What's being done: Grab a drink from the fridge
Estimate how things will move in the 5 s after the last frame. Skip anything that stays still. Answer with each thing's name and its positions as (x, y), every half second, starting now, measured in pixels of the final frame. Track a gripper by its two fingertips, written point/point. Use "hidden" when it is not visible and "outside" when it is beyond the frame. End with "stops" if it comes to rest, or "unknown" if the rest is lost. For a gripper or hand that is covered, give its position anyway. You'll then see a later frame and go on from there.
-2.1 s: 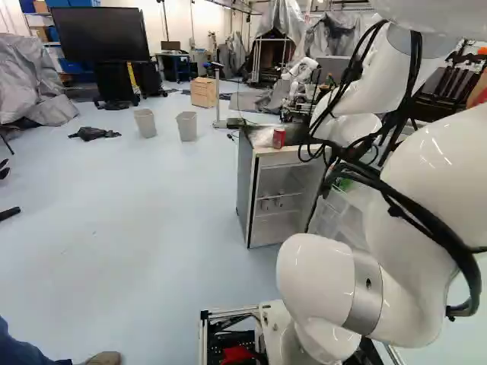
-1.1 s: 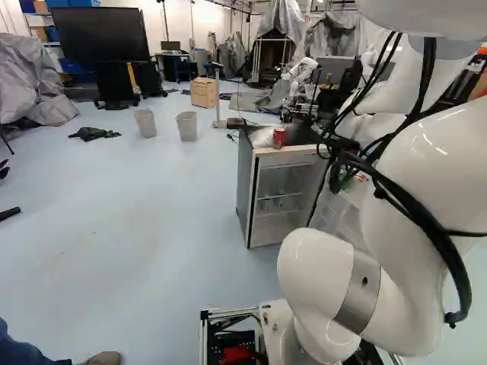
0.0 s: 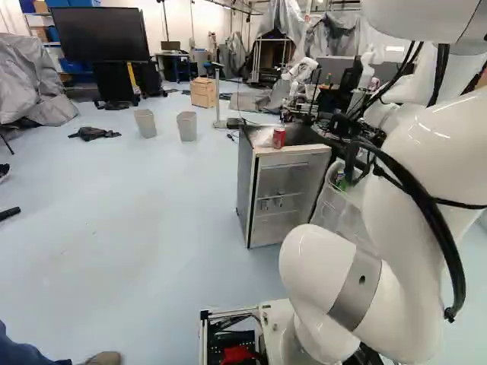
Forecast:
robot's right gripper: (371, 153)/(404, 174) (381, 154)/(414, 175) (384, 154)/(416, 176) (380, 155)/(411, 176) (375, 159)/(405, 179) (373, 162)/(401, 181) (374, 164)/(402, 184) (375, 167)/(403, 188) (375, 170)/(405, 191) (377, 173)/(406, 195) (377, 175)/(407, 199)

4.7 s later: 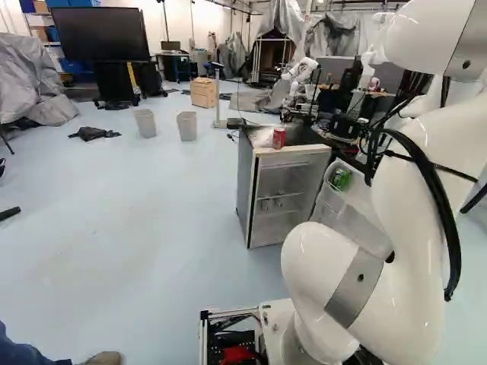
mini fridge door: (348, 223) (346, 224) (343, 226) (340, 227) (337, 228) (333, 229) (329, 230) (324, 230) (319, 229) (313, 228) (307, 226)
robot's right gripper: (377, 174)/(407, 196) (377, 177)/(407, 200) (376, 180)/(407, 204) (372, 182)/(404, 207) (367, 182)/(399, 208) (360, 183)/(392, 208) (355, 183)/(387, 208) (349, 183)/(381, 207) (342, 183)/(375, 206) (334, 181)/(366, 203) (326, 179)/(358, 200)

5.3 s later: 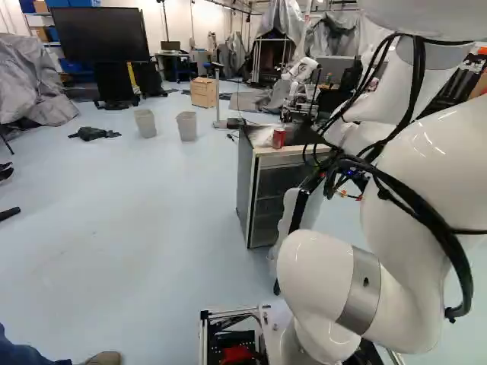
mini fridge door: (304, 225) (303, 224) (303, 224) (303, 224) (303, 224) (303, 224) (302, 223) (301, 222) (298, 221) (295, 217) (293, 214)
robot's right gripper: (323, 178)/(355, 198) (325, 176)/(357, 197) (331, 179)/(365, 200) (329, 182)/(365, 199) (326, 189)/(362, 205) (324, 190)/(360, 206) (321, 190)/(356, 204) (315, 188)/(350, 202) (309, 186)/(343, 199) (302, 184)/(335, 195) (294, 181)/(327, 190)

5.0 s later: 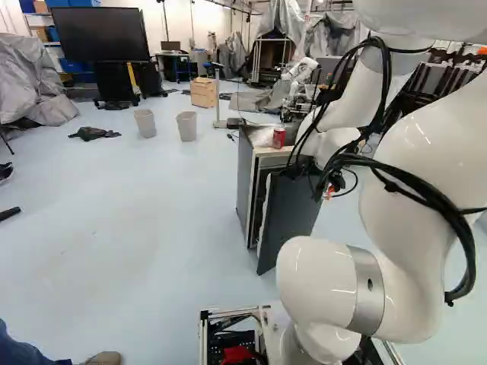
mini fridge door: (293, 214) (291, 211) (290, 207) (290, 203) stops
robot's right gripper: (294, 181)/(327, 190) (287, 178)/(318, 185) (279, 174)/(309, 180) (272, 171)/(301, 176) (266, 170)/(295, 174) (263, 169)/(291, 172) (262, 169)/(291, 172) (263, 167)/(291, 171) (263, 166)/(291, 170) (265, 171)/(294, 174) (262, 163)/(293, 167)

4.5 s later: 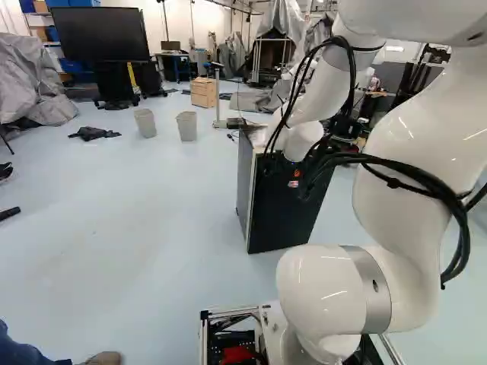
robot's right gripper: (265, 171)/(294, 174) (262, 163)/(293, 167) (263, 146)/(292, 149) (263, 135)/(293, 138) (263, 136)/(292, 139) (261, 139)/(289, 142) (260, 134)/(288, 137) (259, 132)/(286, 135) (262, 131)/(289, 134) stops

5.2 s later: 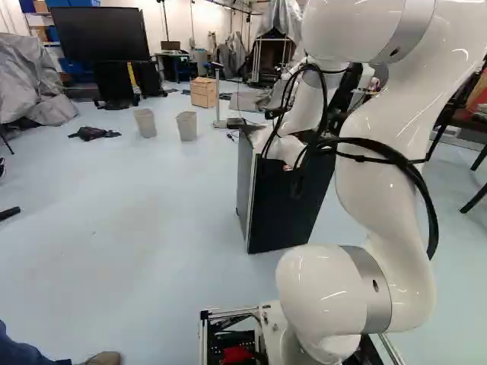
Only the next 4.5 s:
robot's right gripper: (268, 132)/(287, 131) (272, 129)/(283, 129) (273, 122)/(284, 122) (273, 122)/(284, 122) (271, 126)/(282, 125) (267, 133)/(279, 133) (263, 146)/(276, 146) (261, 157)/(274, 156) (261, 162)/(274, 162) (261, 162)/(274, 162)

